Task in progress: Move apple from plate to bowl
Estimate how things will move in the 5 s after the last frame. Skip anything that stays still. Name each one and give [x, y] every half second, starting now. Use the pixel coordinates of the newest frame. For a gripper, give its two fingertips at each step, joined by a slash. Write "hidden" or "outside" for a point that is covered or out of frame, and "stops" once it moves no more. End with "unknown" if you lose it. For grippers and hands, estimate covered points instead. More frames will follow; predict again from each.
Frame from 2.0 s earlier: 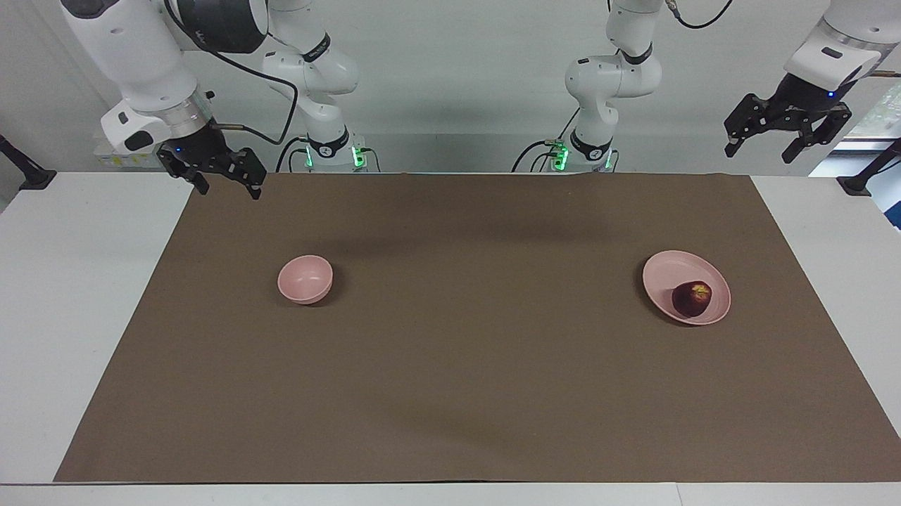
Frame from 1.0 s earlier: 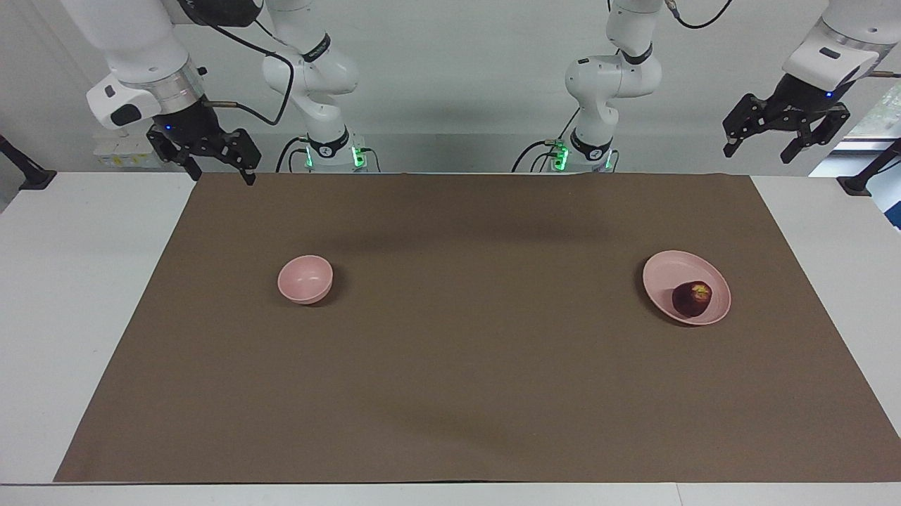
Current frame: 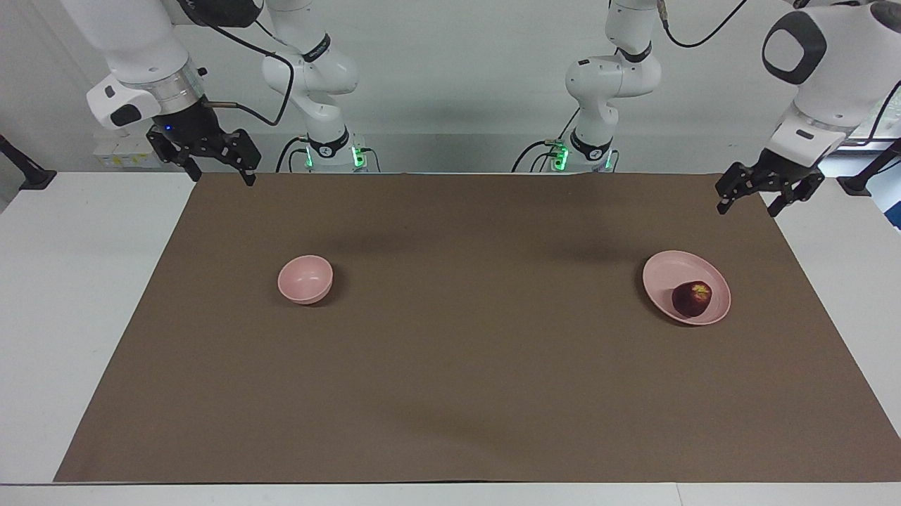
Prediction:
dark red apple: [691, 298] [691, 298] [691, 298] [693, 300] [688, 292] [622, 281] [568, 273] [537, 266] [523, 259] stops
robot's left gripper: [716, 237]/[762, 238] [689, 278]/[731, 279] [673, 296]/[712, 297] [683, 301]/[710, 302] [678, 290]/[705, 292] [616, 277]/[635, 284] [558, 269]/[577, 279] [527, 259]/[547, 268] [516, 256]/[536, 265] [508, 253]/[528, 263] [510, 249]/[541, 264]
robot's right gripper: [203, 181]/[253, 185] [242, 207]/[292, 209] [299, 236]/[342, 240] [355, 245]/[393, 252] [403, 240]/[434, 255] [456, 237]/[479, 257] [491, 248]/[510, 272] [502, 255]/[519, 281] [507, 257]/[524, 283] [517, 254]/[532, 276] [517, 257]/[531, 277]

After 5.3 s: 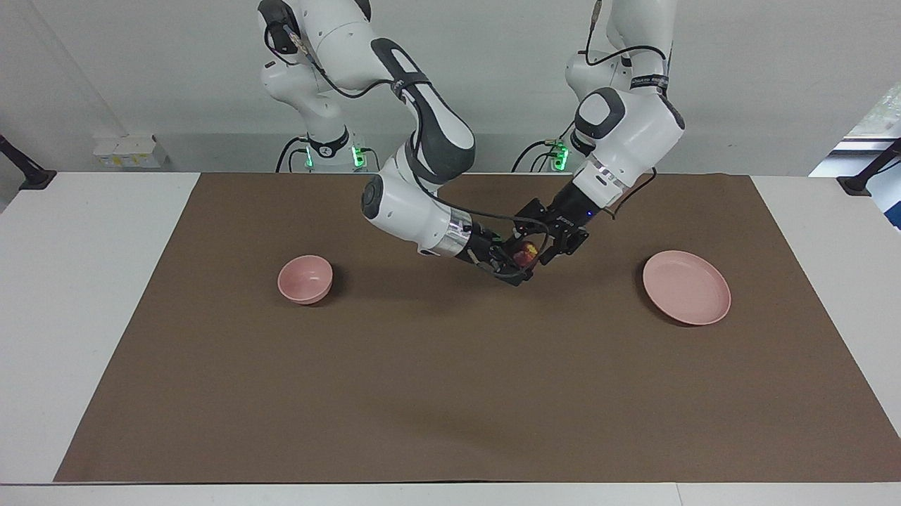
dark red apple: [517, 256] [464, 253] [429, 253] [375, 254] [317, 256] [305, 258] [305, 267] [306, 277] stops
robot's left gripper: [527, 256]/[560, 269] [597, 268]/[637, 276] [687, 246]/[738, 252] [733, 191]/[787, 197] [732, 179]/[786, 184] stops
robot's right gripper: [513, 256]/[528, 276] [455, 254]/[480, 265] [397, 261]/[429, 263] [345, 266]/[381, 262] [295, 264]/[329, 257] [294, 267]/[326, 260] [294, 279]/[324, 274] [291, 285]/[328, 279] [262, 263]/[306, 256] [228, 229]/[276, 227] [215, 211]/[264, 211]

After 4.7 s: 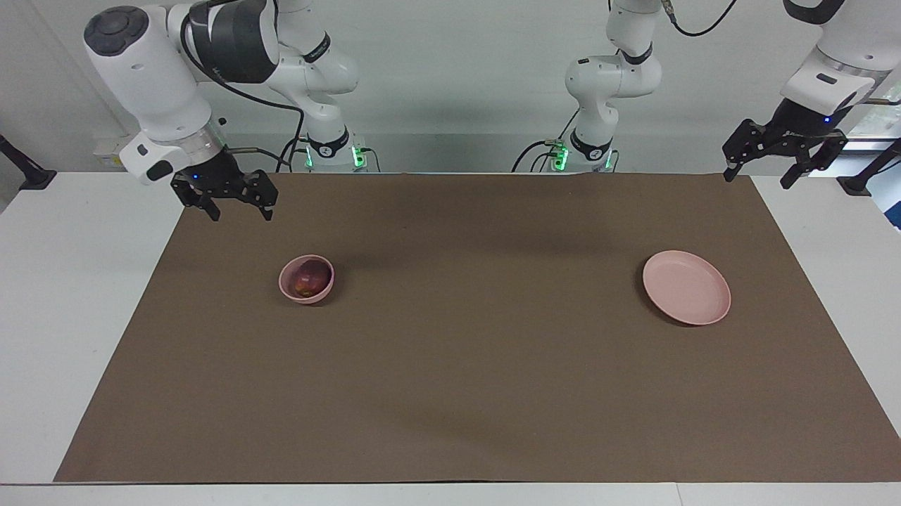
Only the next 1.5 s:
robot's right gripper: [219, 218]/[268, 218] [212, 211]/[262, 211] [211, 206]/[261, 206] [207, 202]/[257, 203]

